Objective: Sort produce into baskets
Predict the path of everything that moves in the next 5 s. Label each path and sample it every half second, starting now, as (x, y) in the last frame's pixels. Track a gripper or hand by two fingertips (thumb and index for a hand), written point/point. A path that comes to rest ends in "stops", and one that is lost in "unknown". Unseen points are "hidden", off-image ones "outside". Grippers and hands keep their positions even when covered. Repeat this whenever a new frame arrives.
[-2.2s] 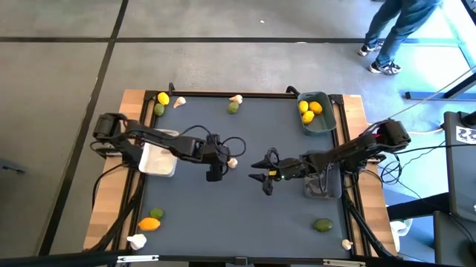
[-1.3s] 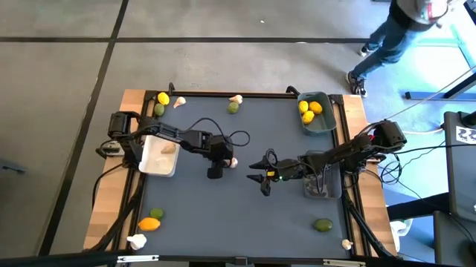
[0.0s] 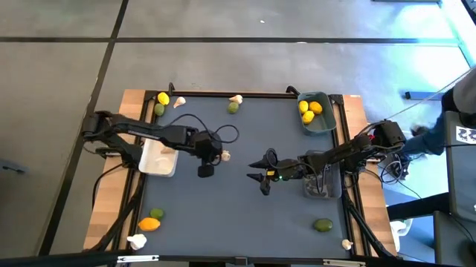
garlic bulb: (225, 156) (200, 147) hidden hidden hidden hidden hidden hidden hidden hidden (170, 163)
passer-by's hand: outside outside outside outside outside outside (424, 95)/(425, 100) (360, 62)/(361, 67) (320, 43)/(322, 49) (230, 42)/(232, 47) outside
robot's left gripper: (216, 158)/(216, 158) (191, 152)/(191, 153) (169, 152)/(170, 153) (161, 153)/(161, 154) (161, 156)/(162, 157) (158, 163)/(158, 163) (157, 163)/(161, 167) (160, 158)/(164, 164) (178, 169)/(180, 176) (179, 187)/(180, 195) (177, 192)/(179, 199)

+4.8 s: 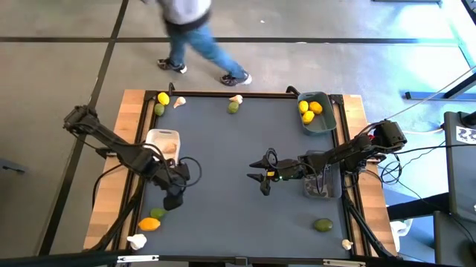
small green lime: (156, 214) (156, 214) (156, 214) (156, 214) (156, 214) hidden hidden hidden (214, 181) (228, 175) (239, 171)
robot's left gripper: (180, 187)/(182, 195) (172, 198)/(174, 205) (177, 191)/(179, 200) (168, 199)/(171, 212) (159, 204)/(162, 218) (157, 205)/(159, 219) (160, 207)/(160, 214) (179, 194)/(180, 201) (210, 179)/(211, 187) (232, 167)/(232, 176) (241, 166)/(242, 175)
robot's right gripper: (247, 174)/(250, 166) (248, 175)/(251, 166) (249, 175)/(251, 166) (250, 175)/(252, 166) (250, 175)/(253, 166) (250, 175)/(253, 166) (250, 175)/(253, 166) (247, 174)/(249, 165) (241, 174)/(243, 165) (238, 177)/(239, 167) (237, 177)/(237, 166)

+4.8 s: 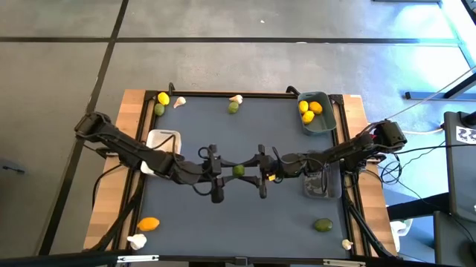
small green lime: (238, 171) (239, 171) (243, 169) (274, 158) (300, 165) hidden hidden hidden (312, 179) stops
robot's left gripper: (239, 166)/(240, 175) (241, 166)/(242, 174) (232, 165)/(233, 179) (216, 168)/(217, 180) stops
robot's right gripper: (237, 176)/(237, 165) (237, 175)/(237, 169) (241, 173)/(241, 166) (271, 162)/(273, 156) (302, 171)/(305, 166) (313, 183)/(317, 179) (311, 184)/(315, 180) (310, 185)/(317, 178) (309, 189)/(316, 181) (314, 208)/(319, 200) (321, 228)/(326, 218)

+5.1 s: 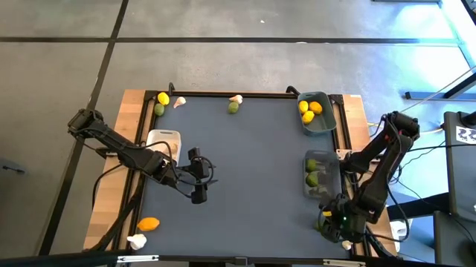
large dark green lime: (323, 225) (323, 225) (323, 225) (323, 225) (321, 218) (317, 191) hidden hidden hidden hidden hidden
robot's right gripper: (322, 228)/(326, 218) (322, 229)/(325, 217) (322, 229)/(323, 219) (322, 230)/(324, 223) (321, 222)/(323, 215) (316, 195)/(320, 188) (317, 186)/(321, 179) (313, 191)/(316, 185) (312, 193)/(316, 185) (312, 194)/(317, 183) (302, 189)/(307, 177)

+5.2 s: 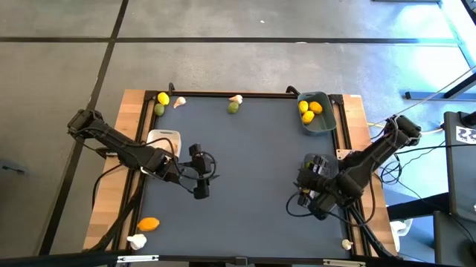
light green lime: (233, 108) (233, 108) (233, 108) (233, 108) (233, 108) (233, 108) hidden hidden hidden (239, 107) (248, 118)
robot's left gripper: (217, 163)/(219, 175) (218, 141)/(223, 152) (216, 125)/(224, 135) (214, 117)/(225, 128) (220, 110)/(230, 119) (229, 101)/(240, 109) (228, 103)/(238, 110) (228, 104)/(238, 111) (231, 106)/(237, 111) (235, 109)/(239, 113) (247, 115)/(250, 122)
robot's right gripper: (294, 182)/(299, 171) (284, 165)/(291, 155) (278, 167)/(284, 156) stops

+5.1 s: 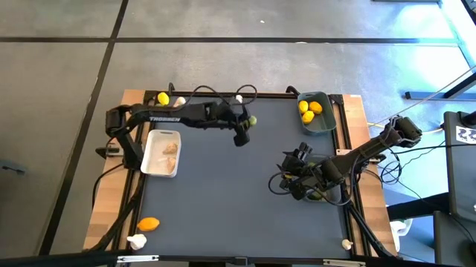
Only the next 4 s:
light green lime: (251, 121) (254, 146) (254, 163) (254, 169) (254, 171) (254, 171) (265, 173) (293, 173) (310, 175)
robot's left gripper: (249, 119)/(251, 126) (256, 144)/(256, 153) (256, 161)/(255, 170) (256, 166)/(254, 175) (256, 167)/(254, 176) (255, 168)/(252, 182) (236, 169)/(232, 184) (228, 172)/(225, 187) (227, 172)/(225, 187)
robot's right gripper: (277, 164)/(283, 153) (269, 168)/(274, 156) (261, 173)/(264, 160) (257, 177)/(259, 164) (256, 177)/(257, 170) (256, 177)/(257, 170) (265, 179)/(265, 172) (294, 179)/(296, 173) (318, 174)/(322, 169)

